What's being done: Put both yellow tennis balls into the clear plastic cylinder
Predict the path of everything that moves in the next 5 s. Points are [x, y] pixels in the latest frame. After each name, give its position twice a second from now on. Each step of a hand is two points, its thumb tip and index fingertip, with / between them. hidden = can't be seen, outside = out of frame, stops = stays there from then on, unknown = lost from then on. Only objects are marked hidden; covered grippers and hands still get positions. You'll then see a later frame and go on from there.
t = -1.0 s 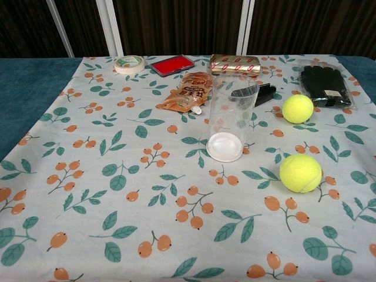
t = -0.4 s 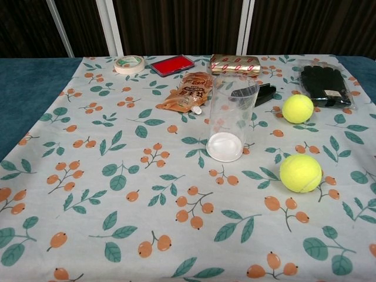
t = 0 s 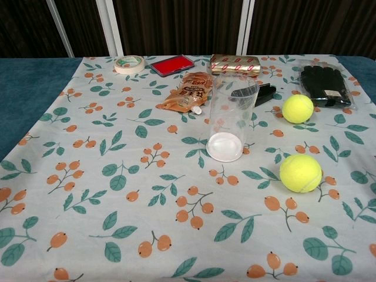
yellow tennis ball: [300, 173] [300, 173] [300, 173] [300, 174] [298, 173] [306, 119] [307, 31] [253, 35] [242, 73] [227, 137] [229, 138]
five-fingered robot hand: outside [375, 173]/[358, 102] [329, 196]/[294, 122] [308, 200]/[281, 144] [294, 191]/[277, 157] [298, 130]/[286, 107] [297, 41]/[285, 21] [243, 43]/[233, 26] [239, 71]/[226, 49] [251, 87]/[228, 42] [298, 70]/[290, 25]

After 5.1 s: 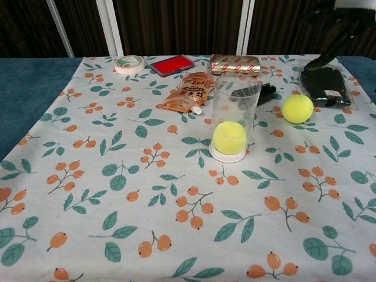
yellow tennis ball: [298, 109] [298, 109] [297, 109] [292, 106] [284, 83] [270, 41] [255, 32] [257, 60] [249, 89] [236, 112] [236, 112]
five-fingered robot hand: [304, 68]/[298, 22] [301, 107]/[293, 70] [298, 122]/[290, 90] [293, 118]/[288, 95] [285, 95]/[281, 71] [272, 56]/[268, 28] [260, 50]/[249, 18] [266, 78]/[245, 43] [264, 95]/[240, 54] [289, 78]/[270, 29] [342, 38]/[338, 0]

